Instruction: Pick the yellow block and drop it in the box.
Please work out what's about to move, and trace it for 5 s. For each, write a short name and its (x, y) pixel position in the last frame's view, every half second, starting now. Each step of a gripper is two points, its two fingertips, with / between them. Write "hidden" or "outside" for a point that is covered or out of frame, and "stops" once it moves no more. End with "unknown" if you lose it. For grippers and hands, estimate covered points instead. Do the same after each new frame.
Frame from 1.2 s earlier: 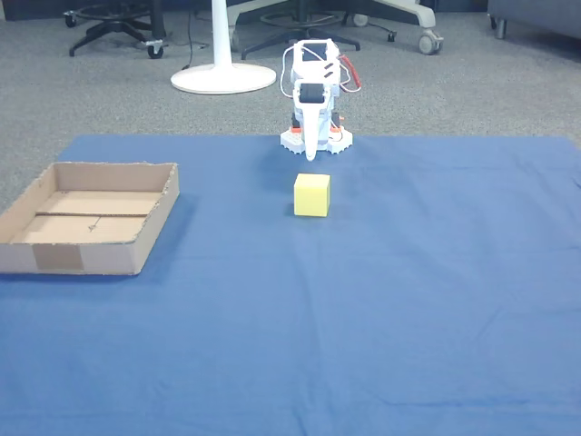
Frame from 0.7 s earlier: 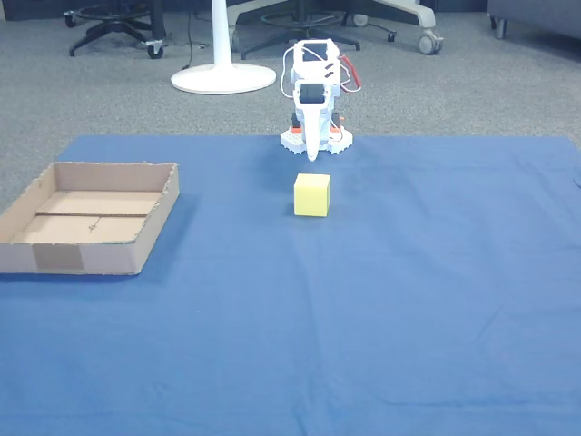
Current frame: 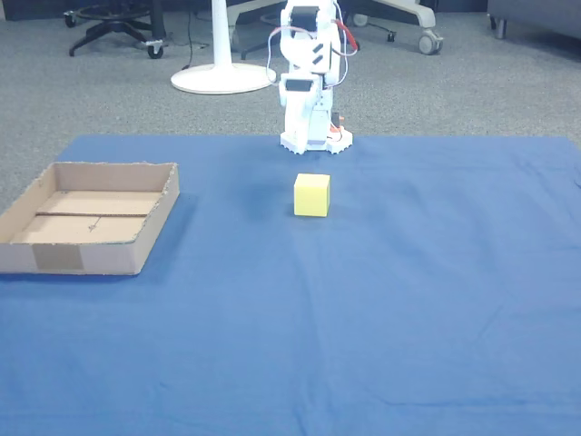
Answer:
yellow block: (312, 195) (312, 195) (296, 173) (200, 74) (102, 136) (89, 195) (89, 212) stops
white robot gripper: (290, 133)/(300, 153) (299, 188)/(306, 184) (298, 181)/(300, 170) (192, 70)/(209, 78) (90, 132)/(113, 140) (83, 164)/(118, 187) (217, 96)/(233, 112) (309, 116)/(309, 116) (313, 160)/(313, 156) stops

